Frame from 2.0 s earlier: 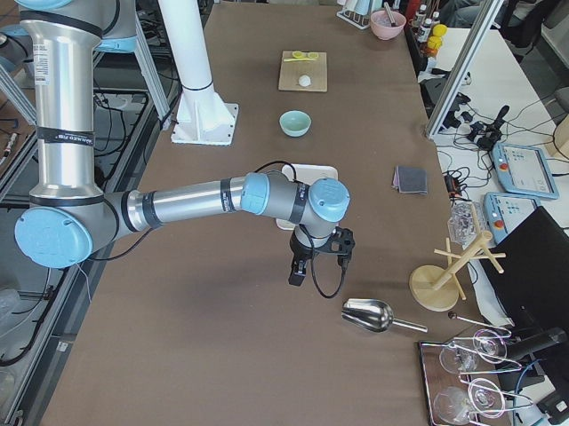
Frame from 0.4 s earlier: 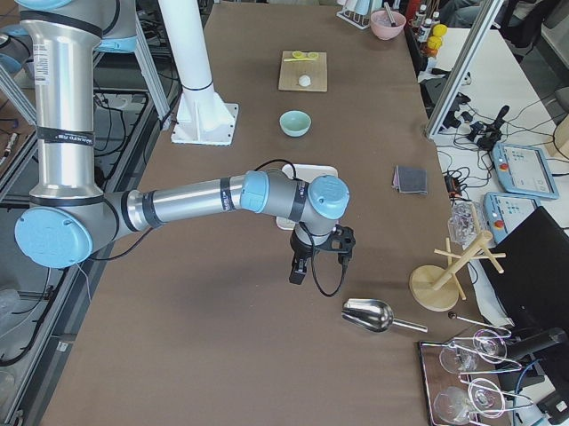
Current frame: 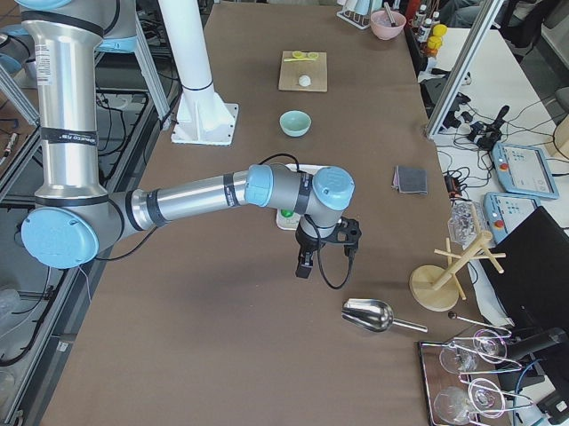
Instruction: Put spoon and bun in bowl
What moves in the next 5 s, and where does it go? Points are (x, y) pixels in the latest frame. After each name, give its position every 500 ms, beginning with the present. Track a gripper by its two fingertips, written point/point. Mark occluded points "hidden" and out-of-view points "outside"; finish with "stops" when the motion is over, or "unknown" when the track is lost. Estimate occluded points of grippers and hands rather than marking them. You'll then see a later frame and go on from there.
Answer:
white spoon: hidden hidden hidden (313, 194) (313, 194) (313, 194) (313, 195) (313, 196) (315, 191) (318, 180) (320, 168)
robot's left gripper: outside outside/(339, 3) (345, 12)/(342, 19) (346, 27)/(344, 34) (345, 32)/(344, 40) (345, 37)/(343, 44) (345, 37)/(343, 44) (345, 37)/(343, 44) (345, 37)/(343, 44) (345, 37)/(343, 45) (337, 50)/(334, 57)
robot's right gripper: (305, 243)/(301, 272) (331, 213)/(337, 240) (332, 199)/(338, 224) (332, 185)/(332, 208) (324, 180)/(322, 200) (320, 185)/(319, 203) (316, 188)/(315, 205) (315, 195)/(314, 203) (315, 197)/(315, 203) (320, 186)/(320, 187) (325, 167)/(324, 168)

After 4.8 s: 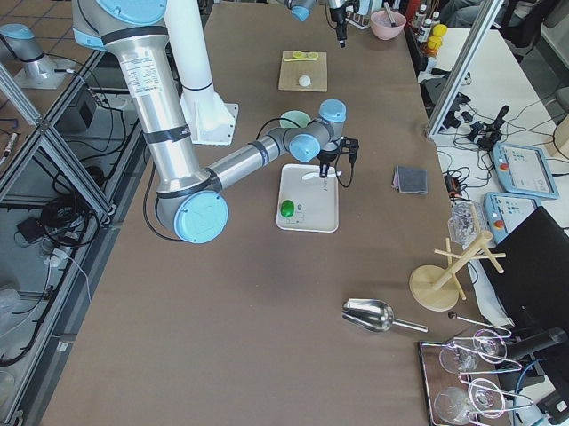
white spoon: (320, 175) (320, 160) (319, 145) (314, 134) (311, 130) (310, 127) (305, 121) (301, 117) (302, 119) stops
robot's left gripper: (343, 41)/(341, 49) (325, 54)/(322, 62) (309, 64)/(304, 71) (305, 71)/(300, 78) (305, 78)/(302, 82) (306, 80)/(306, 81) (311, 74)/(311, 75) (315, 71)/(315, 71) (316, 71)/(315, 71) (320, 76)/(320, 77) (313, 89)/(313, 89)
robot's right gripper: (323, 175)/(323, 176) (325, 160)/(325, 162) (321, 145)/(321, 147) (316, 134)/(316, 135) (313, 130)/(313, 131) (311, 127)/(311, 128) (307, 120)/(307, 121) (302, 114)/(302, 116) (302, 116)/(302, 120) (315, 107)/(311, 123) (325, 127)/(325, 145)

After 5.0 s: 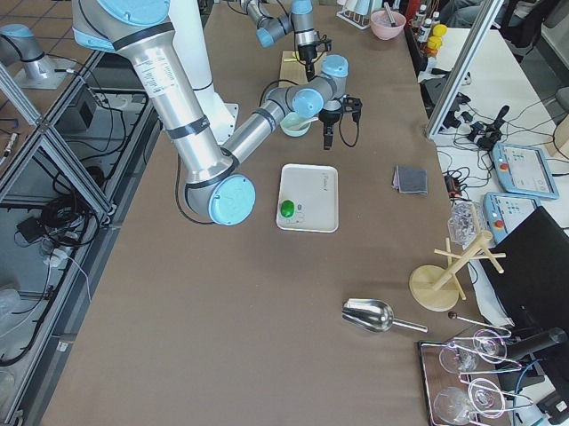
robot's left gripper: (312, 90)/(312, 91) (303, 107)/(303, 107) (296, 112)/(295, 113) (302, 105)/(301, 111) (333, 75)/(329, 84) (351, 41)/(348, 52) (349, 12)/(347, 23) outside outside stops
robot's right gripper: (326, 129)/(326, 147) (329, 142)/(331, 160) (329, 142)/(331, 160) (331, 141)/(332, 159) (341, 161)/(346, 181) (354, 200)/(360, 222) (359, 241)/(369, 266) (341, 265)/(348, 295) (330, 273)/(336, 304) (325, 272)/(330, 303) (324, 271)/(329, 302)

